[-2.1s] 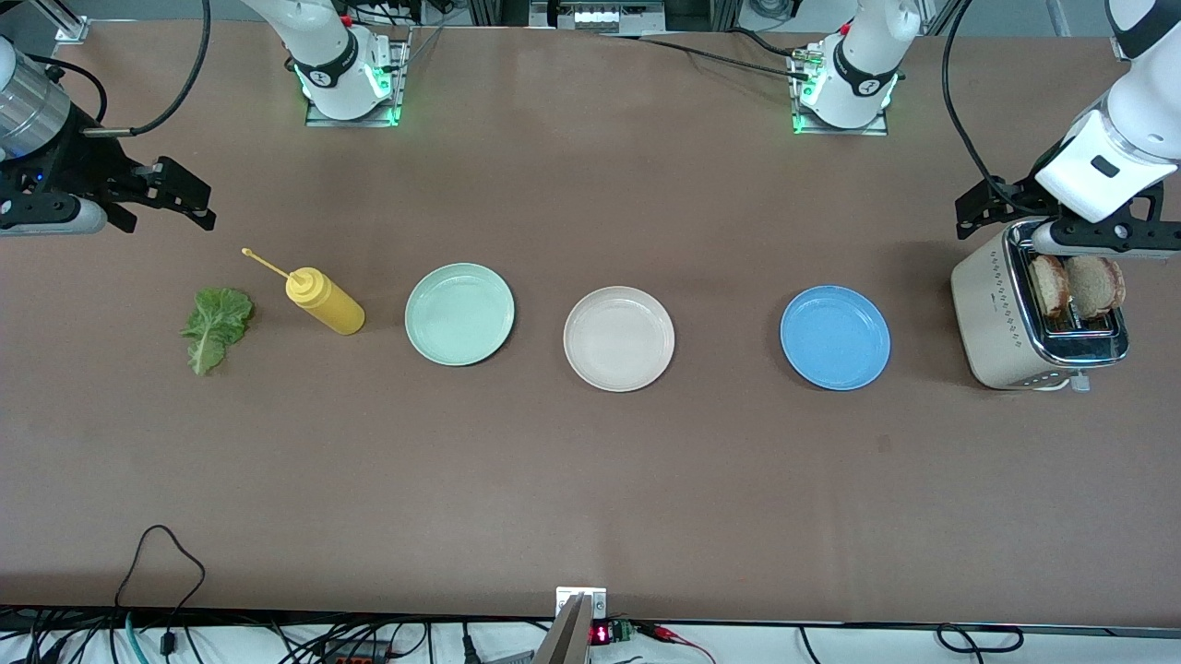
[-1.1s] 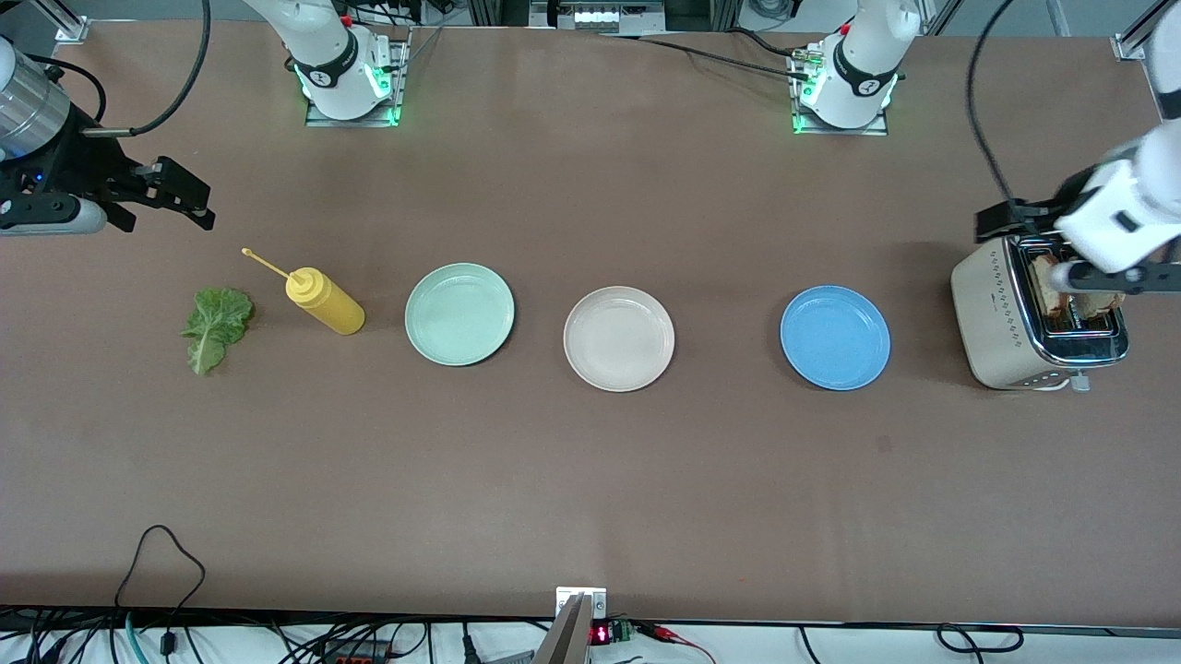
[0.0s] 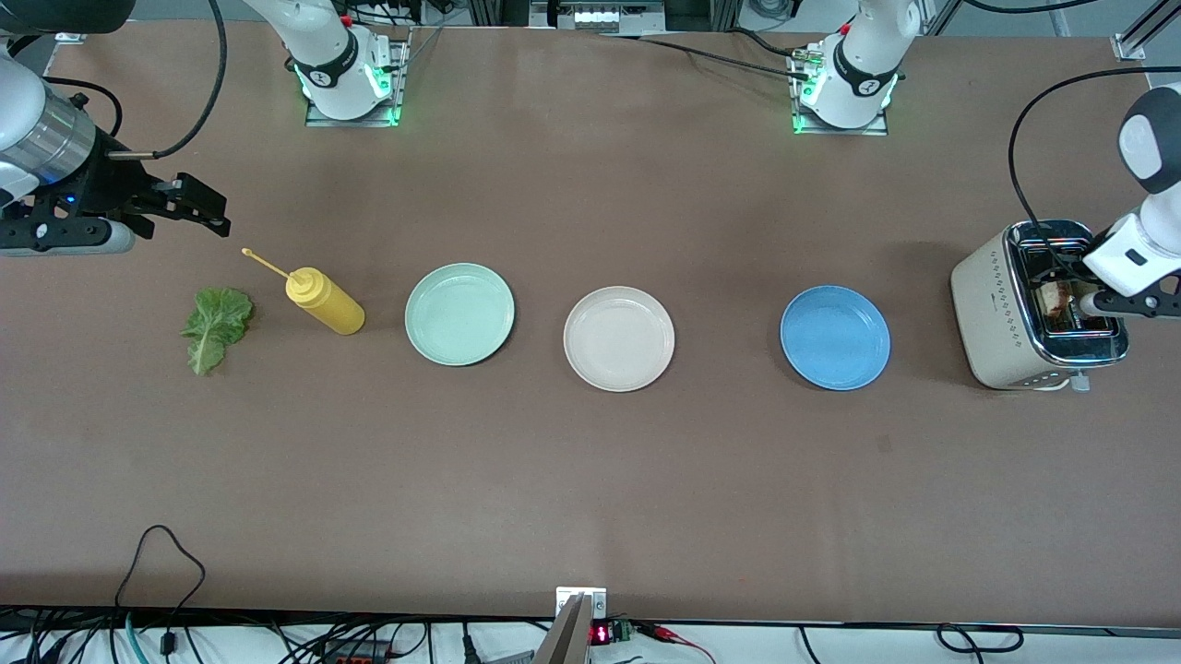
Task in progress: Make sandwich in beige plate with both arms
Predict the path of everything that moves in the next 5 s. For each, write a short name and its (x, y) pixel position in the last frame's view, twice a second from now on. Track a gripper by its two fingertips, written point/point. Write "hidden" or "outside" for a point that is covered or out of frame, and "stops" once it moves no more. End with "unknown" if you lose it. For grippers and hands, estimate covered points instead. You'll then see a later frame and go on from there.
bread slice: (1046, 288) (1046, 288) (1059, 279) (1043, 264) (830, 308) (656, 349) (617, 344) stops
robot's left gripper: (1034, 283)/(1097, 287) (1040, 272)/(1057, 274) (1079, 253)/(1085, 253) (1062, 230)/(1069, 231) (829, 281)/(833, 282) (676, 332)/(678, 333) (640, 323)/(641, 324) (639, 319)/(640, 320) (636, 316)/(644, 324) (648, 312)/(665, 328) (690, 321)/(711, 342)
robot's right gripper: (154, 233)/(224, 231) (164, 232)/(234, 229) (163, 233)/(233, 229) (163, 233)/(233, 229) (164, 233)/(234, 229) (160, 235)/(229, 231) (137, 263)/(200, 255) (157, 282)/(206, 255) (173, 289)/(197, 245) (205, 308)/(218, 255) (252, 327)/(263, 276)

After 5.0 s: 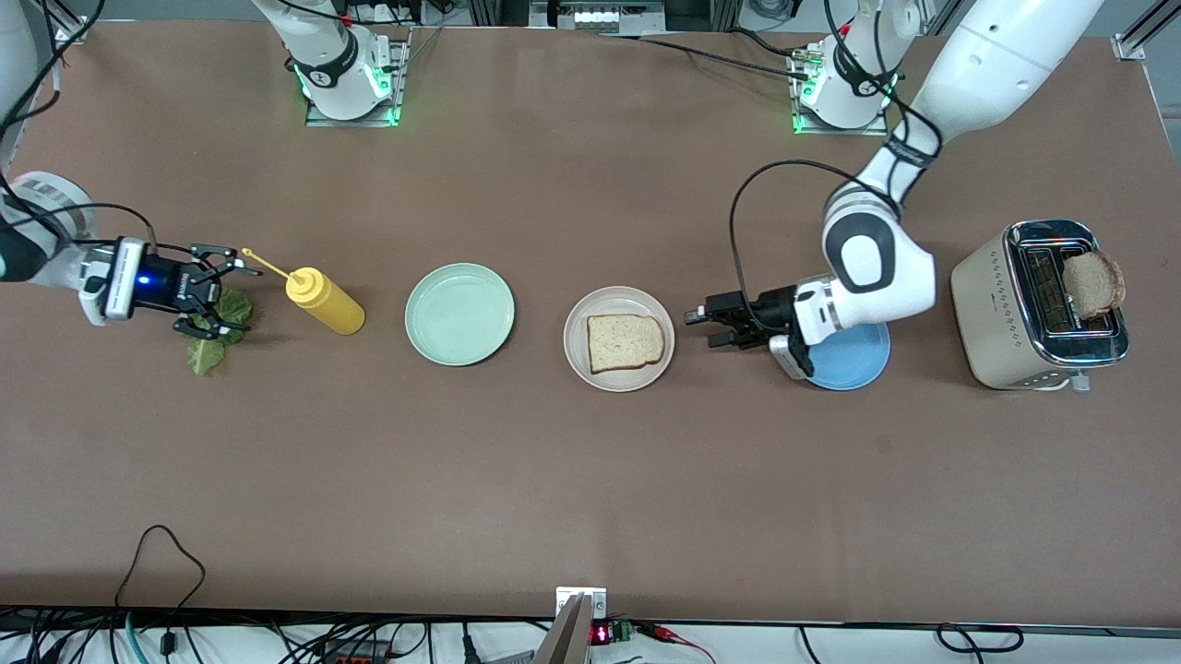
yellow mustard bottle: (327, 303) (327, 303) (327, 303) (328, 303) (333, 306) (339, 324) (353, 349) (403, 360) (455, 353) (489, 339) (513, 316)
robot's left gripper: (686, 321)/(707, 342) (721, 316)/(754, 340) (769, 300)/(813, 324) (823, 291)/(879, 309) (902, 258)/(971, 274) (969, 238)/(1045, 244) (955, 222)/(1029, 228) (960, 218)/(1033, 223) (967, 222)/(1043, 227) stops
robot's right gripper: (249, 326)/(260, 276) (285, 321)/(295, 273) (298, 326)/(310, 278) (326, 329)/(335, 281) (345, 330)/(353, 288) (357, 335)/(361, 310) (364, 372)/(369, 347) (424, 386)/(429, 361) (474, 373)/(475, 350) (502, 363)/(499, 341) (520, 344)/(515, 323)

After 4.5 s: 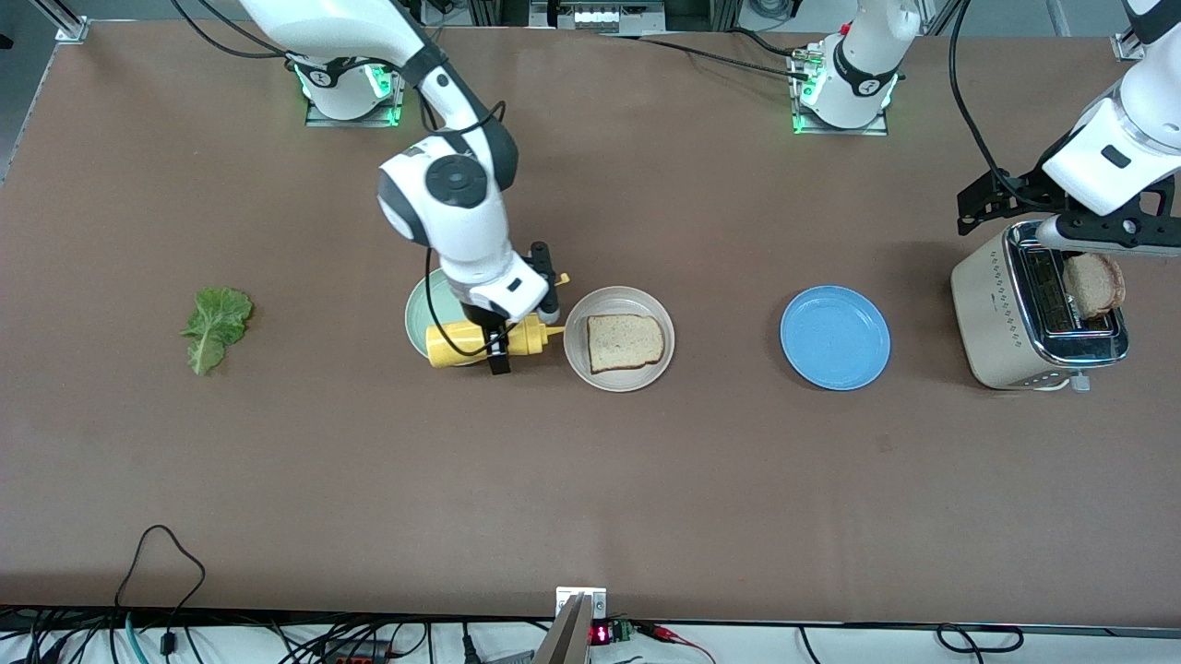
yellow mustard bottle: (487, 341) (511, 316) (538, 319) (532, 332) (489, 352) (405, 370) (355, 352) (333, 321) (338, 306) stops
robot's right gripper: (501, 364)/(498, 342) (518, 344)/(514, 323) (542, 346)/(537, 328) (546, 358)/(541, 341) (502, 379)/(504, 359) (418, 394)/(421, 369) (374, 370)/(377, 346) (364, 338)/(366, 316) (354, 312)/(357, 290) (364, 314)/(366, 293) (367, 316)/(370, 292)

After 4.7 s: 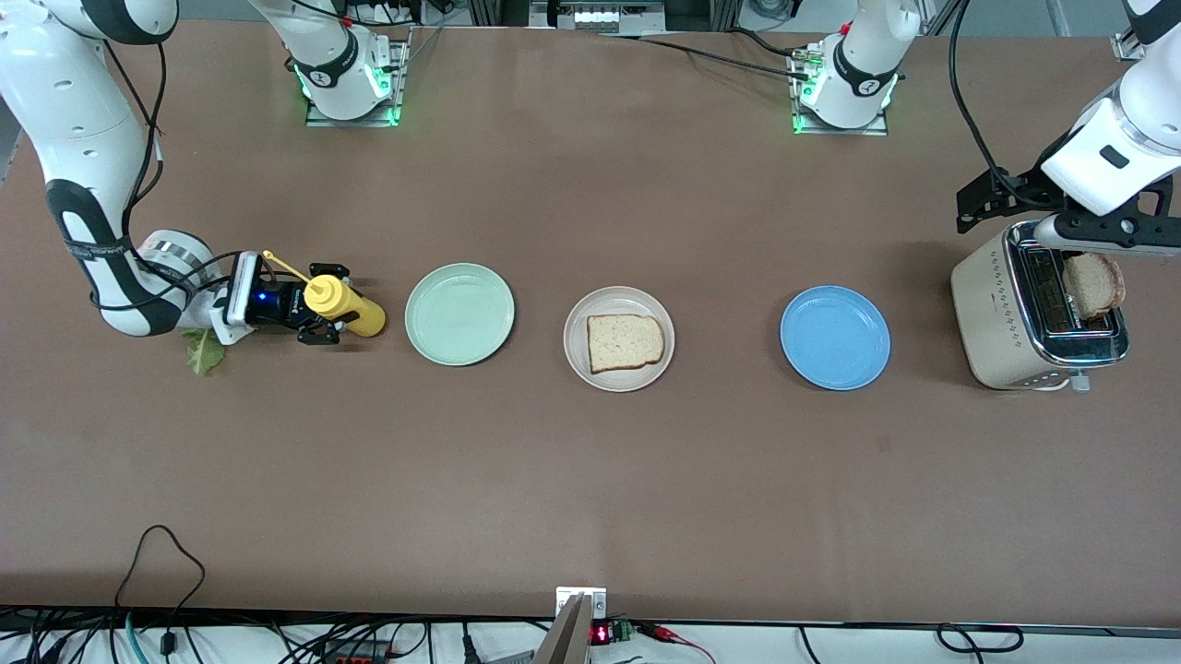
green lettuce leaf: (216, 326) (216, 326) (216, 326) (216, 326) (216, 326) (216, 326) (216, 326) (216, 326) (215, 326) (210, 326) (165, 318)
robot's right gripper: (364, 314)/(366, 293) (362, 321)/(366, 287) (324, 331)/(329, 283) (268, 321)/(271, 272) (188, 320)/(200, 268) (160, 324)/(198, 292) (165, 337)/(213, 326) (171, 350)/(220, 341) (186, 353)/(213, 347) (193, 354)/(195, 353) (149, 346)/(152, 345)

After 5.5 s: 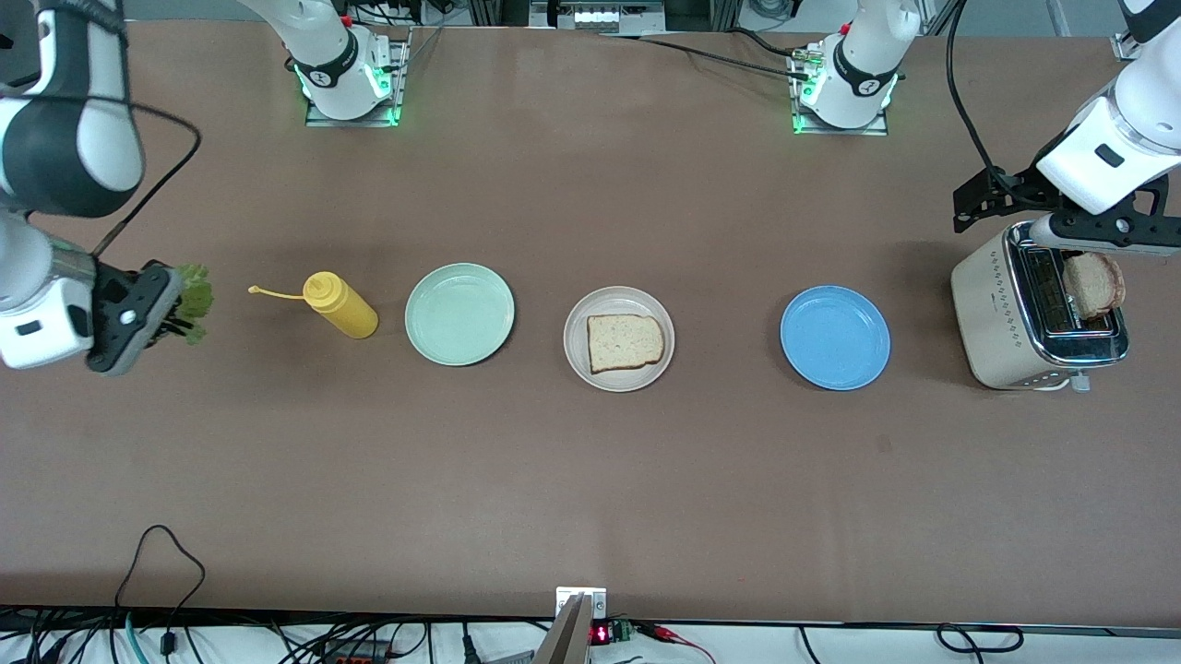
green lettuce leaf: (181, 303) (307, 281) (501, 300) (547, 315) (592, 329) (606, 338) stops
robot's left gripper: (959, 226)/(1033, 232) (959, 226)/(1033, 232) (959, 226)/(1033, 232) (959, 226)/(1033, 232) (959, 226)/(1033, 232) (959, 226)/(1033, 232) (959, 226)/(1033, 232) (957, 228)/(1031, 234) (999, 259)/(1067, 256) (1088, 271)/(1157, 273) (1093, 281)/(1148, 284)
robot's right gripper: (180, 329)/(182, 327) (325, 313)/(326, 310) (525, 304)/(525, 302) (621, 309)/(621, 307) (621, 332)/(621, 330) (631, 346)/(631, 340) (643, 352)/(646, 314) (506, 383)/(538, 329) (358, 372)/(418, 331) (256, 361)/(327, 344) (167, 353)/(242, 345)

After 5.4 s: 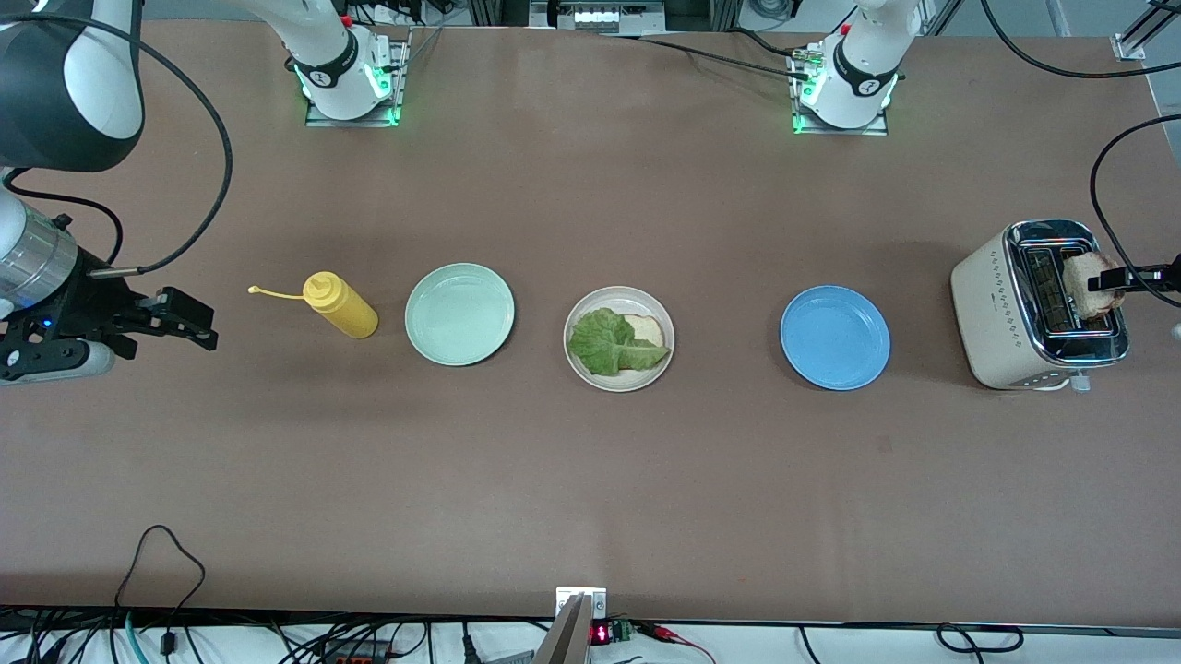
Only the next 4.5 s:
bread slice: (1092, 286) (1089, 280) (1116, 266) (1065, 247) (1013, 228) (845, 267) (673, 309) (629, 333) (614, 335) (614, 335)
robot's left gripper: (1090, 284)/(1122, 285) (1096, 279)/(1103, 280) (1143, 256)/(1151, 256) (1168, 217)/(1177, 218) (1049, 215)/(1058, 217) (874, 225)/(879, 228) (691, 312)/(694, 313) (652, 329)/(654, 330) (636, 330)/(638, 332) (666, 326)/(683, 344)
robot's right gripper: (137, 351)/(211, 343) (126, 322)/(201, 314) (128, 268)/(202, 261) (134, 245)/(207, 238) (121, 245)/(197, 240) (119, 242)/(194, 237) (118, 237)/(194, 232) stops

